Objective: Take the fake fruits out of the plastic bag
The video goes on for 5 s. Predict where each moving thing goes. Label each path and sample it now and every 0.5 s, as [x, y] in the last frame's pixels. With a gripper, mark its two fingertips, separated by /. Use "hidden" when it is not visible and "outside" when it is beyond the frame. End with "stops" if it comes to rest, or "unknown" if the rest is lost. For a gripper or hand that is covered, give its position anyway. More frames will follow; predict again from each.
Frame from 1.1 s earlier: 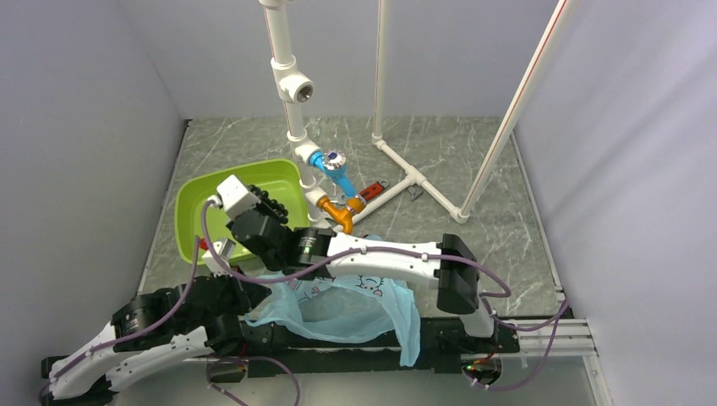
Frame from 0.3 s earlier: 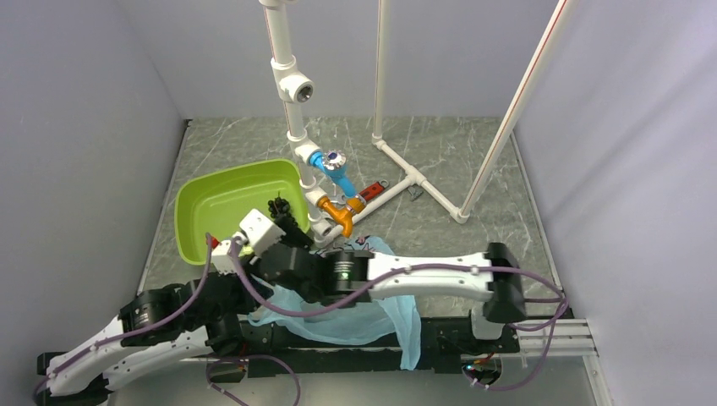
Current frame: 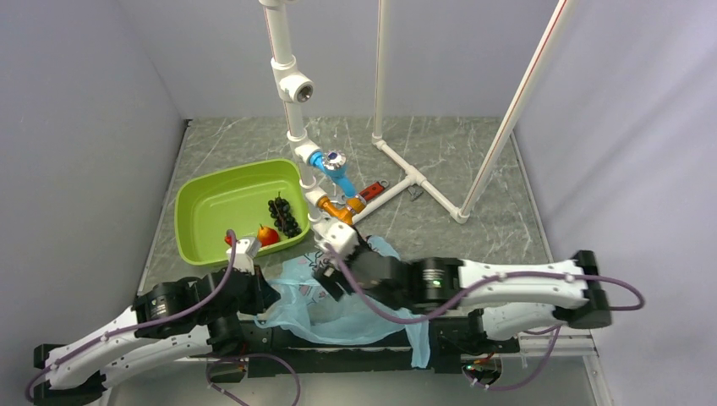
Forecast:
light blue plastic bag: [347, 298] [343, 294] [340, 286] [339, 278] [343, 276] [348, 272] [348, 268] [343, 266] [339, 264] [343, 264] [355, 267]
dark green avocado: hidden hidden hidden hidden hidden hidden hidden hidden hidden [346, 257] [367, 271]
robot's left gripper: [279, 295]/[279, 295] [284, 293]/[284, 293] [289, 286]/[289, 286] [291, 284]/[291, 284] [288, 290]/[288, 290] [306, 286]/[306, 286] [311, 288]/[311, 288] [314, 288]/[314, 288] [314, 290]/[314, 290] [306, 290]/[306, 290] [300, 285]/[300, 285]
robot's right gripper: [317, 273]/[336, 248] [348, 313]/[351, 307] [330, 292]/[343, 277] [325, 279]/[347, 255] [326, 277]/[351, 264] [350, 264]/[358, 263] [340, 255]/[349, 255] [328, 249]/[346, 249] [323, 245]/[341, 246] [334, 250]/[349, 249] [353, 269]/[366, 262]

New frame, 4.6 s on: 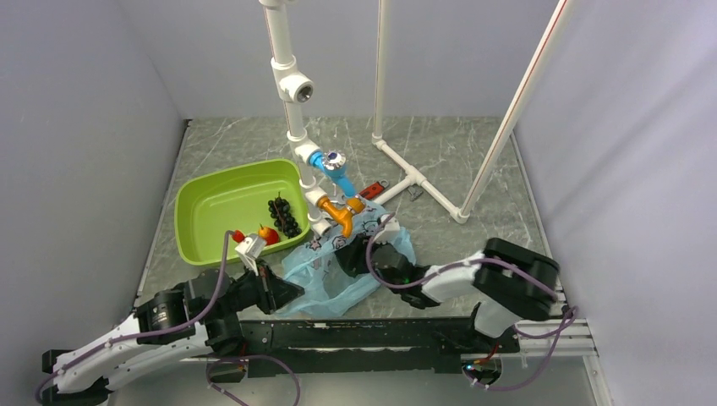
light blue plastic bag: [346, 264] [358, 268] [361, 273] [353, 275] [348, 276] [346, 278] [346, 278] [348, 278] [368, 273] [388, 265] [397, 262]
dark green avocado: [351, 258] [371, 275] [366, 273] [315, 298] hidden hidden hidden [233, 233] [229, 227] stops
red pomegranate-like fruit: [268, 236] [268, 236] [268, 236] [268, 236] hidden [268, 236] [245, 241] [217, 250] [217, 250] [217, 250] hidden
robot's left gripper: [304, 289]/[304, 289] [299, 285]/[299, 285] [296, 290]/[296, 290] [286, 295]/[286, 295] [276, 295]/[276, 295] [273, 295]/[273, 295] [273, 295]/[273, 295] [273, 294]/[273, 294] [296, 285]/[297, 285] [333, 270]/[348, 274] [287, 247]/[311, 255]
robot's right gripper: [336, 250]/[352, 249] [358, 272]/[369, 265] [356, 276]/[361, 261] [306, 319]/[311, 291] [242, 261]/[261, 238] [238, 203]/[257, 187] [240, 206]/[263, 185] [255, 217]/[282, 193] [302, 264]/[325, 229] [370, 243]/[398, 215] [410, 216]/[451, 207]

